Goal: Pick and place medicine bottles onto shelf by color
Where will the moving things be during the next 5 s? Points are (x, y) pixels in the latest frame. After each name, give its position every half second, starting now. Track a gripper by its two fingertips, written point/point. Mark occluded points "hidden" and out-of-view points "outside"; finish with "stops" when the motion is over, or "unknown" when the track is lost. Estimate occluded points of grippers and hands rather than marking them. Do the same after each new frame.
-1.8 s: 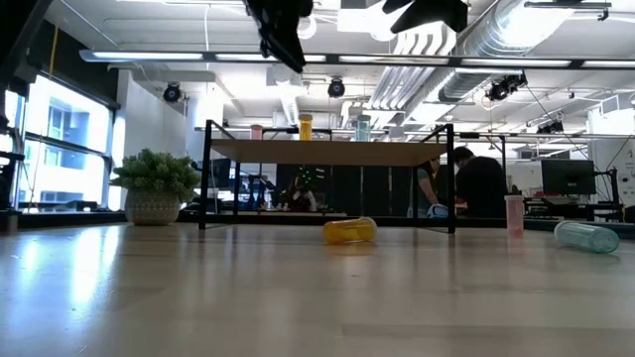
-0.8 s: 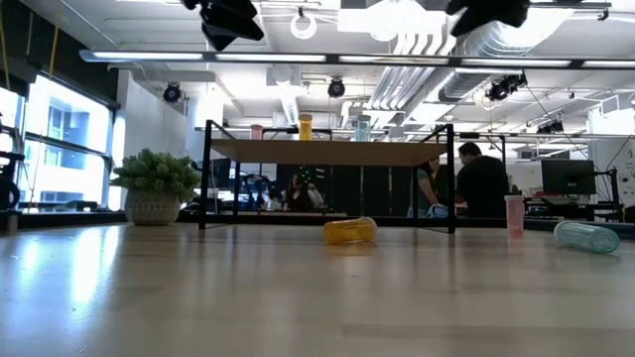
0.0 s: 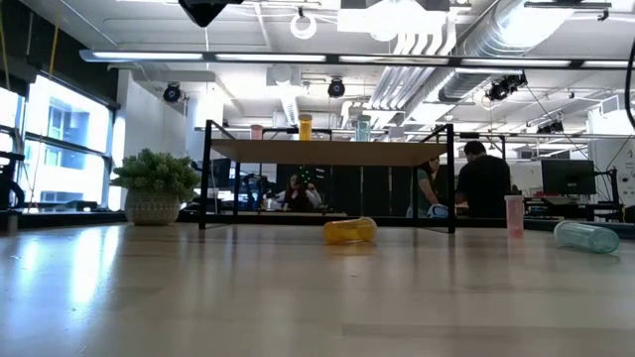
robot's left gripper: outside (245, 0)/outside (248, 5)/outside (249, 5)/outside (251, 2)/outside (251, 2)/outside (253, 5)/outside (260, 17)/outside stops

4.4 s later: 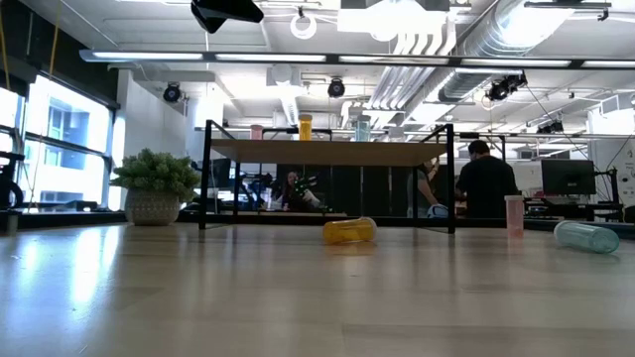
pink medicine bottle: hidden hidden hidden hidden hidden hidden hidden hidden (542, 38) (440, 28) (374, 29)
robot's left gripper: (261, 18)/outside (261, 18)/outside (261, 18)/outside (261, 18)/outside (261, 18)/outside (261, 18)/outside (260, 15)/outside (245, 40)/(236, 24) (239, 48)/(226, 35) (239, 47)/(226, 34) (241, 43)/(233, 23)
robot's right gripper: outside outside outside outside outside outside outside outside (527, 54)/(527, 60) (442, 48)/(443, 58) (374, 40)/(376, 54)

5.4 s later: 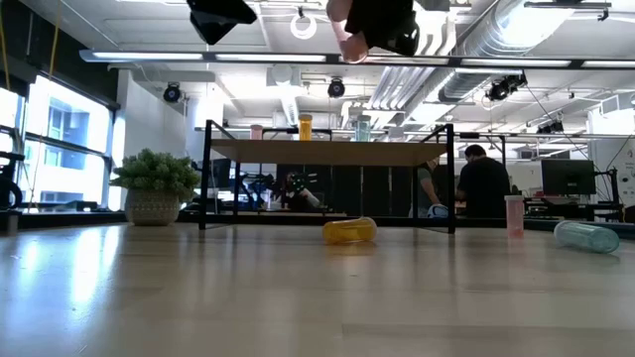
pink medicine bottle: (347, 27) (322, 36) (318, 37) (319, 37) (320, 37) (320, 37) (320, 36) (320, 38) (320, 42) (317, 45) (306, 51)
robot's left gripper: (252, 21)/outside (276, 30)/outside (297, 37)/(284, 3) (312, 18)/outside (321, 49)/(310, 16) (326, 29)/outside (324, 25)/(317, 2) (324, 24)/(316, 3) (322, 36)/(315, 18) (323, 44)/(319, 28) (308, 33)/(305, 20)
robot's right gripper: (352, 37)/(354, 52) (326, 53)/(329, 68) (320, 49)/(323, 64) (321, 49)/(323, 64) (322, 49)/(324, 64) (323, 50)/(325, 65) (323, 50)/(325, 64) (323, 50)/(325, 65) (326, 49)/(330, 76) (345, 51)/(349, 72) (350, 23)/(353, 46)

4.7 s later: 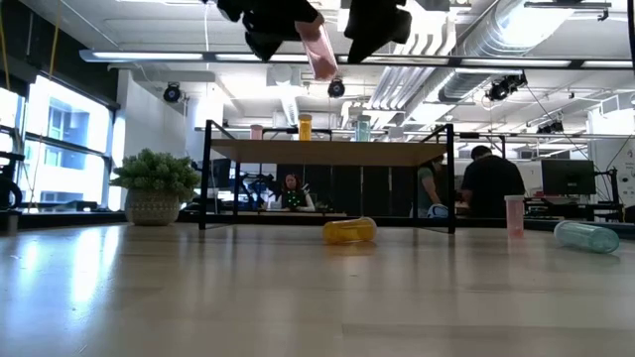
pink medicine bottle: (316, 47) (298, 54) (279, 64) (252, 82) (245, 97) (249, 109) (253, 121) (252, 127) stops
robot's left gripper: (318, 38)/(314, 24) (300, 45)/(297, 34) (281, 53)/(280, 45) (252, 74)/(255, 71) (244, 98)/(248, 95) (249, 120)/(252, 118) (253, 123)/(256, 122) (252, 125)/(256, 123) (249, 121)/(253, 119) (251, 121)/(255, 118) (250, 125)/(255, 124)
robot's right gripper: (350, 41)/(353, 63) (352, 10)/(355, 33) outside outside outside/(371, 5) (364, 14)/(373, 23) stops

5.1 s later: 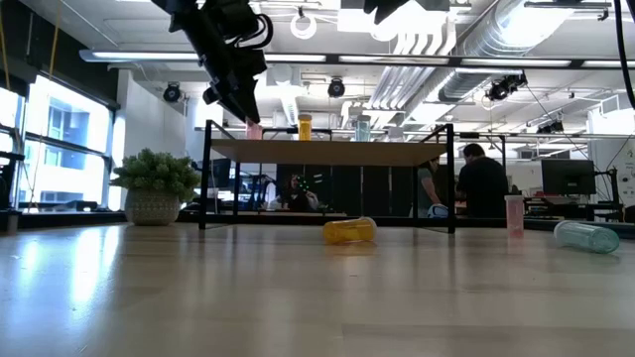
robot's left gripper: (249, 126)/(254, 124) (248, 126)/(254, 124) (247, 128)/(254, 125) (248, 122)/(255, 119) (240, 92)/(247, 87) (240, 36)/(242, 24) (241, 44)/(240, 28) (232, 52)/(227, 33) (228, 32)/(219, 8) stops
robot's right gripper: (368, 16)/(376, 26) (368, 16)/(377, 26) (368, 16)/(377, 26) (369, 16)/(377, 26) (374, 17)/(382, 27) (413, 25)/(417, 30) (477, 41)/(486, 50) (569, 64)/(582, 78) outside outside outside

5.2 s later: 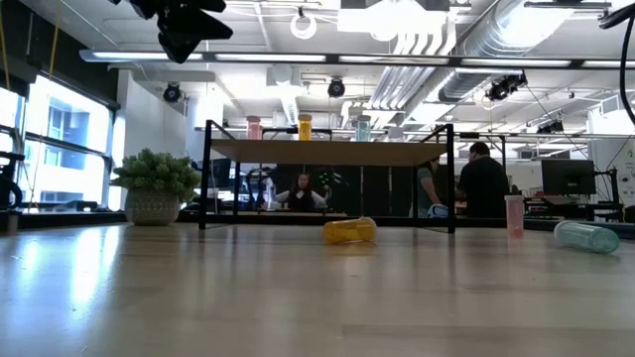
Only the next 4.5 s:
white medicine bottle: hidden hidden hidden (570, 156) (453, 118) (411, 70) (400, 73) (405, 103) (404, 122) (405, 126)
robot's right gripper: outside outside outside outside (454, 107)/(461, 115) (399, 58)/(406, 64) (406, 52)/(413, 56) (404, 96)/(410, 98) (403, 116)/(409, 118) (403, 121)/(410, 123)

